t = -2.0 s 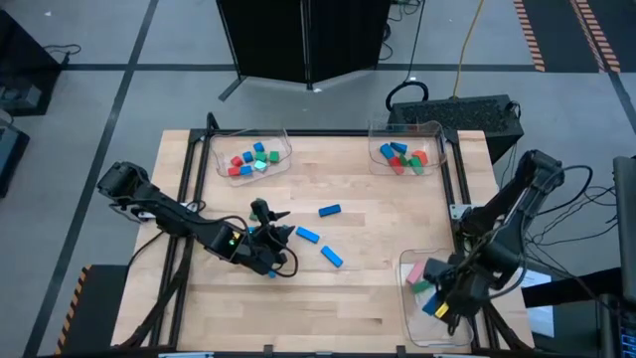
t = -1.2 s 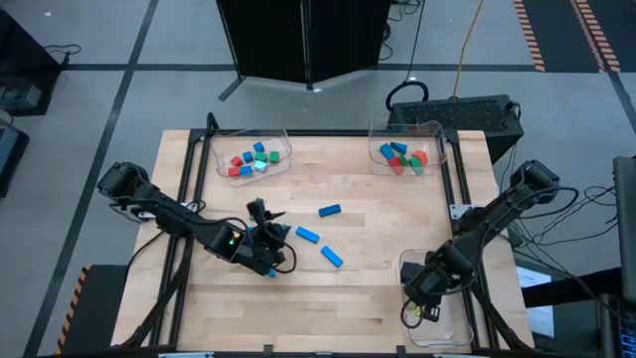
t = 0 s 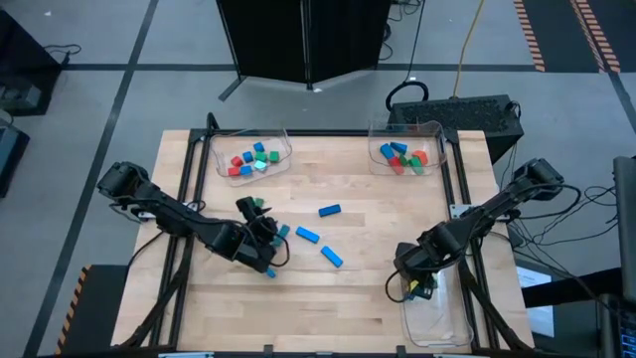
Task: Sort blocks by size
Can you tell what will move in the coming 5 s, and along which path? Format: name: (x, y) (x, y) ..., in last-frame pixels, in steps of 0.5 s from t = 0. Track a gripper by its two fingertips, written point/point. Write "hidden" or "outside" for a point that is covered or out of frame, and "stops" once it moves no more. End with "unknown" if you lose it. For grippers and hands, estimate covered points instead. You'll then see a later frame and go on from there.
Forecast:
long yellow block: hidden hidden (247, 246) (247, 246) (247, 246) (248, 245) (250, 244) (252, 242) (259, 238) (277, 237) (291, 240)
robot's left gripper: (272, 208)/(278, 221) (255, 216)/(260, 229) (232, 221)/(236, 233) (227, 226)/(228, 239) (229, 232)/(230, 245) (228, 242)/(229, 255) (225, 242)/(226, 254) (233, 243)/(233, 248) (257, 233)/(258, 239) (276, 234)/(276, 239) (288, 237)/(288, 243)
robot's right gripper: (419, 283)/(422, 271) (393, 249)/(397, 237) (383, 249)/(388, 236) (380, 251)/(384, 238) (380, 251)/(384, 239) (379, 251)/(384, 239) (379, 251)/(383, 238) (367, 252)/(372, 240) (329, 247)/(335, 236) (302, 242)/(308, 233) (295, 244)/(301, 235)

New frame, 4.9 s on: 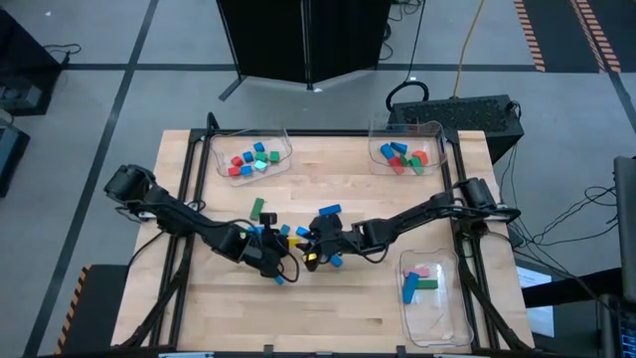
long yellow block: (290, 241) (293, 240) (296, 238) (304, 238) (338, 241) (380, 255) (409, 267) (427, 280) (428, 297) (429, 307) (429, 307)
robot's left gripper: (288, 237)/(288, 243) (293, 237)/(293, 243) (293, 235)/(294, 241) (289, 231)/(290, 244) (272, 219)/(276, 231) (266, 211)/(272, 223) (266, 205)/(271, 217) (264, 205)/(270, 216) (255, 207)/(262, 218) (248, 203)/(257, 213) (247, 197)/(262, 210)
robot's right gripper: (296, 244)/(303, 235) (294, 243)/(300, 235) (296, 239)/(298, 236) (305, 237)/(306, 235) (339, 240)/(341, 237) (385, 261)/(386, 258) (420, 277)/(421, 273) (438, 266)/(439, 263) (434, 287)/(439, 277) stops

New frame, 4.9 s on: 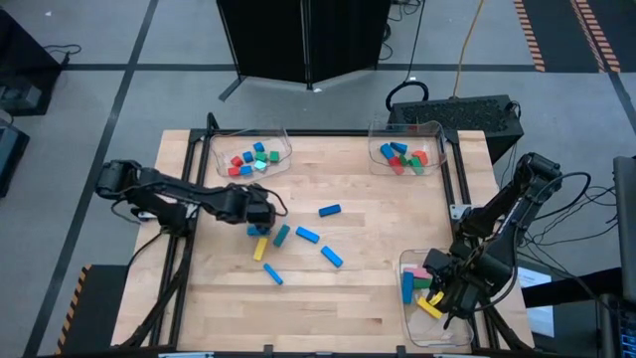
robot's left gripper: (250, 198)/(264, 211) (249, 203)/(264, 214) (252, 205)/(261, 212) (258, 205)/(263, 210) (279, 209)/(280, 210) (274, 209)/(276, 213) (231, 212)/(246, 223) (219, 223)/(240, 231) (224, 225)/(243, 234) (223, 222)/(240, 231) (230, 225)/(242, 232)
robot's right gripper: (431, 286)/(438, 273) (430, 285)/(436, 272) (427, 283)/(434, 270) (420, 281)/(426, 267) (395, 253)/(403, 239) (389, 243)/(398, 231) (386, 246)/(395, 234) stops

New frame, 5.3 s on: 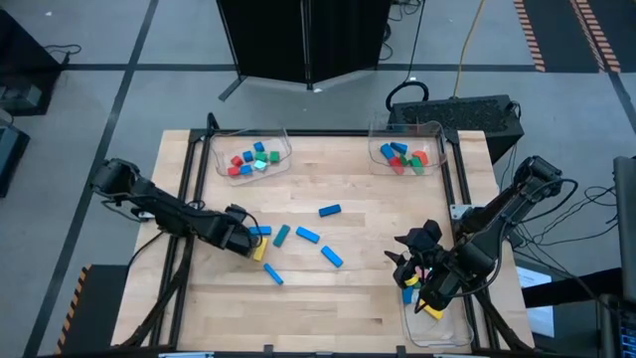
long green block: hidden hidden (289, 214) (311, 224) (321, 226) (325, 225) (327, 224) (341, 223) (374, 231) (402, 256) (420, 283)
robot's left gripper: (236, 228)/(244, 233) (258, 219)/(262, 224) (290, 208)/(292, 215) (314, 216)/(315, 223) (323, 220)/(325, 227) (327, 218)/(328, 225) (327, 219)/(328, 227) (320, 218)/(323, 226) (313, 224)/(316, 233) (296, 217)/(299, 225) (290, 216)/(293, 223)
robot's right gripper: (385, 251)/(394, 238) (382, 249)/(391, 237) (347, 240)/(356, 229) (334, 222)/(343, 214) (322, 226)/(330, 217) (320, 226)/(325, 220) (322, 224)/(324, 222) (341, 221)/(342, 219) (375, 230)/(377, 227) (403, 256)/(404, 253) (423, 283)/(423, 280)

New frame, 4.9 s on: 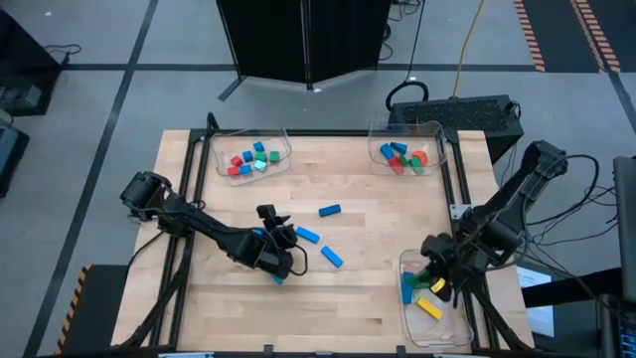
long green block: (416, 279) (424, 299) (419, 311) (418, 314) stops
long blue block: (266, 232) (266, 232) (266, 232) hidden hidden hidden (270, 232) (277, 231) (291, 229) (306, 228) (321, 227)
robot's left gripper: (290, 216)/(293, 223) (291, 216)/(293, 223) (289, 219)/(293, 229) (272, 217)/(278, 233) (267, 218)/(268, 235) (271, 220)/(270, 236) (268, 223)/(269, 235) (275, 221)/(275, 227) (305, 213)/(306, 219) (322, 217)/(322, 224) (328, 221)/(329, 227)
robot's right gripper: (419, 278)/(420, 276) (426, 304)/(427, 301) (420, 307)/(422, 297) (411, 294)/(413, 282) (398, 285)/(398, 272) (398, 282)/(398, 269) (396, 279)/(397, 266) (381, 245)/(387, 233) (359, 225)/(366, 218) (341, 222)/(347, 216) (334, 228)/(339, 222)

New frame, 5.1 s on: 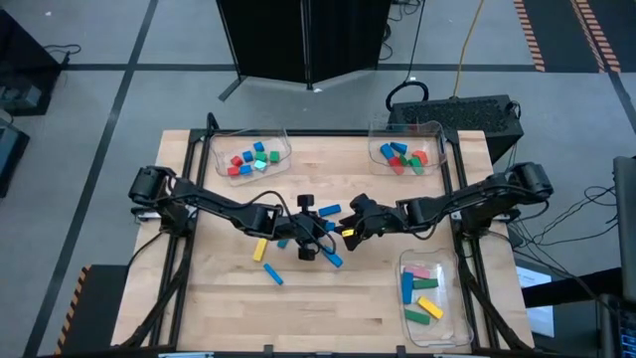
long blue block: (324, 227) (331, 225) (337, 226) (345, 228) (384, 255) (408, 280) (429, 284) (425, 284) (421, 281) stops
robot's left gripper: (329, 221)/(329, 227) (333, 221)/(333, 227) (334, 221)/(334, 227) (325, 217)/(326, 228) (320, 216)/(321, 227) (320, 208)/(322, 219) (322, 207)/(324, 219) (323, 207)/(325, 218) (323, 204)/(325, 215) (325, 197)/(327, 214) (325, 196)/(328, 216)
robot's right gripper: (333, 228)/(338, 222) (332, 228)/(338, 222) (336, 226)/(337, 224) (347, 230)/(348, 228) (388, 256)/(388, 253) (415, 280)/(415, 278) (433, 287)/(434, 284) (431, 289)/(432, 286) (430, 295)/(433, 285) (416, 297)/(416, 287) (414, 295)/(413, 285)

